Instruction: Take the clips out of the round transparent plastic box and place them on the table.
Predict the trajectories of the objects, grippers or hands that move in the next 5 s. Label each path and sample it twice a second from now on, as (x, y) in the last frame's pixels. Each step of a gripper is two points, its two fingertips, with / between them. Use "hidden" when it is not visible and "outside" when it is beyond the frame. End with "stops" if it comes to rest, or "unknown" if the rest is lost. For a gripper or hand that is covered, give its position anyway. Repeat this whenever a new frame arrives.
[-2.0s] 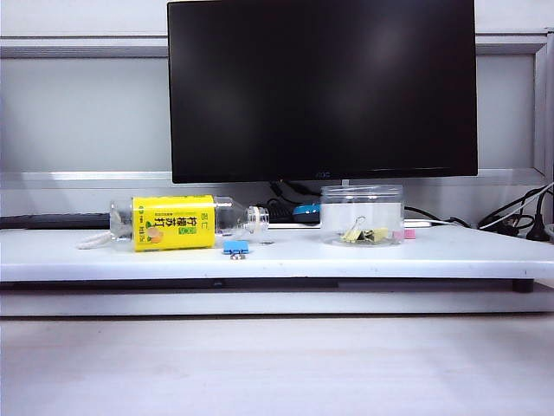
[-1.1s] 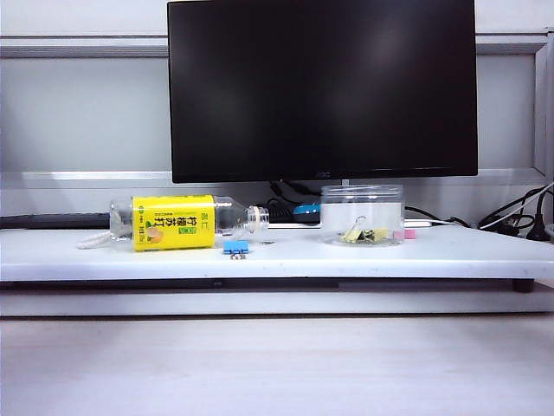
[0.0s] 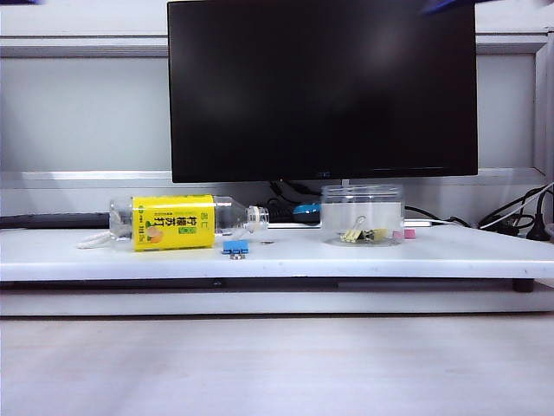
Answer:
round transparent plastic box: (362, 215) (362, 215) (362, 215) (362, 215) (362, 215) (362, 215) (378, 215) (391, 215) stops
yellow binder clip: (352, 234) (352, 234) (352, 234) (352, 234) (352, 234) (352, 234) (368, 234) (384, 235) (387, 235) stops
yellow binder clip: (377, 235) (377, 235) (377, 235) (377, 235) (377, 235) (377, 235) (392, 234) (406, 234) stops
yellow binder clip: (367, 235) (367, 235) (367, 235) (367, 235) (367, 235) (367, 235) (381, 235) (396, 235) stops
robot's left gripper: (43, 2)/outside (167, 76)/(188, 59) (234, 80)/(253, 60) (240, 75)/(258, 53) (244, 74)/(261, 49) (240, 82)/(257, 58) (239, 84)/(256, 60) (239, 86)/(255, 62) (236, 94)/(251, 68) (243, 85)/(255, 54) (242, 86)/(254, 56)
robot's right gripper: outside/(424, 13) (362, 84)/(378, 98) (347, 128)/(364, 141) (344, 169)/(362, 181) (349, 166)/(367, 177) (351, 178)/(369, 189) (354, 203)/(372, 213) (364, 211)/(382, 220) (368, 191)/(385, 198) (370, 191)/(387, 199) (375, 193)/(392, 200)

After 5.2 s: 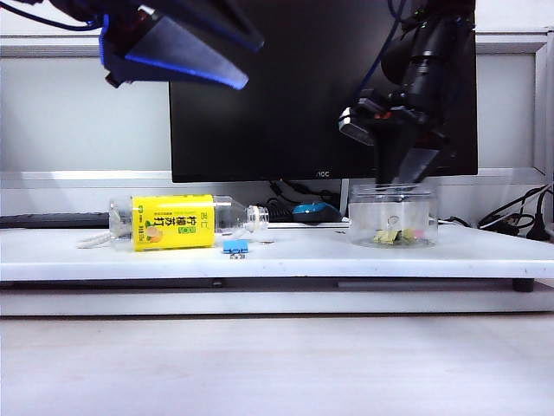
round transparent plastic box: (393, 215) (393, 215) (400, 215) (407, 216) stops
yellow binder clip: (389, 235) (389, 235) (394, 235) (399, 236) (398, 237) (398, 237) (398, 237) (399, 237) (400, 237) (400, 237) (392, 234)
yellow binder clip: (408, 234) (408, 234) (413, 234) (418, 235) (418, 235) (418, 235) (418, 235) (419, 235) (421, 235) (422, 236) (417, 235)
yellow binder clip: (397, 236) (397, 236) (403, 236) (409, 237) (409, 237) (409, 237) (409, 237) (410, 237) (412, 237) (414, 237) (418, 235)
robot's right gripper: (378, 195)/(395, 202) (387, 198)/(403, 204) (384, 204)/(400, 211) (388, 219)/(396, 222) (392, 220)/(393, 221) (390, 217)/(399, 221) (394, 202)/(404, 206) (395, 209)/(406, 214) (398, 214)/(409, 219) (404, 220)/(406, 220) (406, 219)/(407, 220)

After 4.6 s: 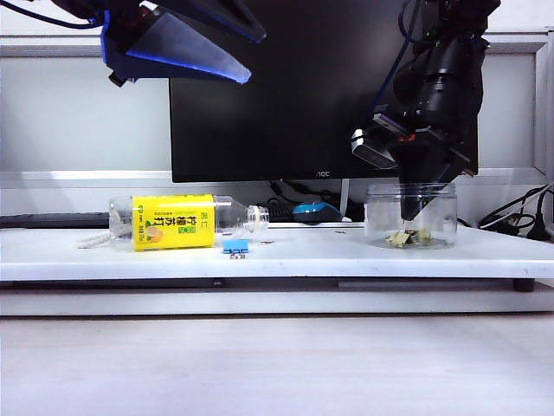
round transparent plastic box: (410, 216) (410, 216) (410, 216) (410, 216) (410, 216) (417, 215) (425, 215) (411, 214) (400, 213) stops
yellow binder clip: (399, 237) (390, 233) (386, 231) (385, 231) (385, 231) (389, 231) (395, 231) (388, 195) (336, 161) (296, 189) (295, 227)
yellow binder clip: (422, 236) (415, 235) (413, 235) (413, 235) (413, 235) (424, 225) (435, 219) (419, 224) (405, 225) stops
yellow binder clip: (414, 237) (419, 235) (421, 234) (421, 234) (421, 234) (429, 232) (437, 231) (422, 232) (409, 231) stops
robot's left gripper: (247, 76)/(257, 42) (247, 76)/(257, 42) (247, 76)/(257, 42) (247, 77)/(256, 42) (247, 76)/(256, 43) (247, 76)/(256, 43) (247, 76)/(256, 43) (247, 76)/(257, 42) (248, 75)/(257, 41) (242, 86)/(252, 55) (241, 88)/(251, 58)
robot's right gripper: (404, 220)/(406, 220) (398, 210)/(400, 210) (372, 178)/(373, 179) (382, 196)/(392, 200) (380, 203)/(397, 208) (389, 223)/(407, 228) (395, 225)/(397, 226) (393, 194)/(394, 195) (348, 145)/(350, 146) (302, 195)/(303, 196) (293, 199)/(309, 206)

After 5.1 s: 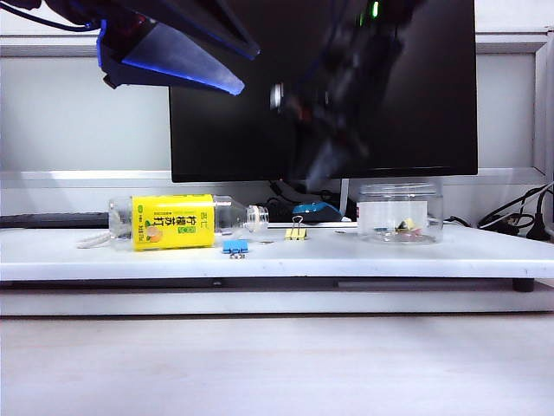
round transparent plastic box: (400, 213) (400, 213) (400, 213) (400, 213) (402, 213) (412, 214) (419, 214) (416, 214) (404, 213) stops
yellow binder clip: (405, 225) (405, 225) (405, 225) (405, 225) (406, 225) (414, 228) (421, 231) (412, 211) (368, 167) (319, 187) (313, 207)
yellow binder clip: (409, 231) (409, 231) (409, 231) (409, 231) (410, 232) (419, 233) (428, 234) (426, 234) (417, 232) stops
robot's right gripper: (291, 182)/(307, 189) (355, 147)/(372, 149) (373, 189)/(390, 189) (388, 216)/(404, 216) (394, 219)/(410, 216) (400, 225)/(416, 221) (411, 239)/(422, 236) (405, 212)/(417, 210) (359, 169)/(372, 172) (305, 181)/(317, 184) (302, 205)/(320, 206)

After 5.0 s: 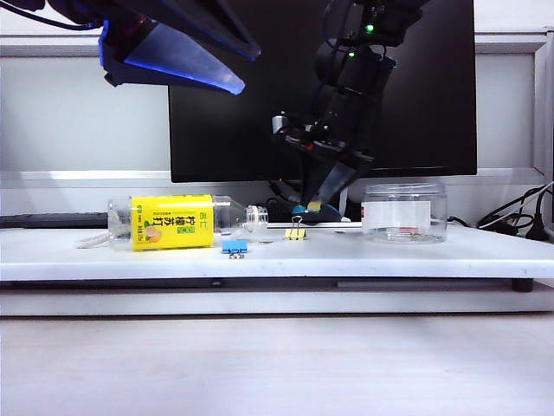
yellow binder clip: (313, 206) (299, 226) (295, 231) stops
robot's right gripper: (303, 205)/(318, 206) (311, 189)/(328, 190) (360, 147)/(378, 145) (380, 169)/(400, 165) (388, 178)/(410, 174) (395, 184)/(417, 181) (408, 203)/(430, 199) (403, 218)/(426, 215) (398, 219)/(421, 216) (389, 227)/(413, 225) (406, 234)/(430, 230)

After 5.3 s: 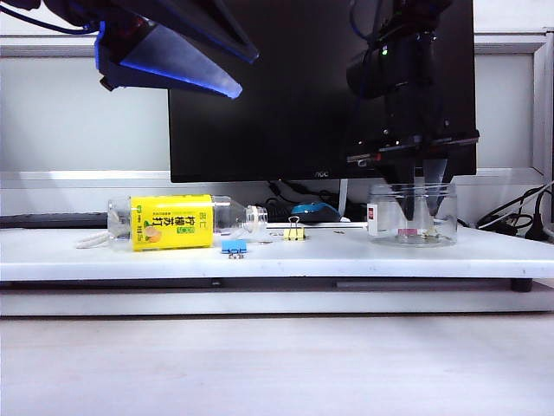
yellow binder clip: (429, 232) (429, 232) (429, 232) (429, 233) (428, 233) (430, 233) (433, 232) (434, 232) (434, 235) (434, 232) (436, 222)
robot's right gripper: (409, 220)/(433, 216) (403, 219)/(426, 215) (397, 219)/(416, 217) (400, 239)/(416, 236) (404, 240)/(409, 239) (404, 239)/(406, 239) (405, 215)/(406, 215) (400, 222)/(413, 220) (403, 243)/(414, 241) (409, 250)/(410, 250) (410, 209)/(411, 209)

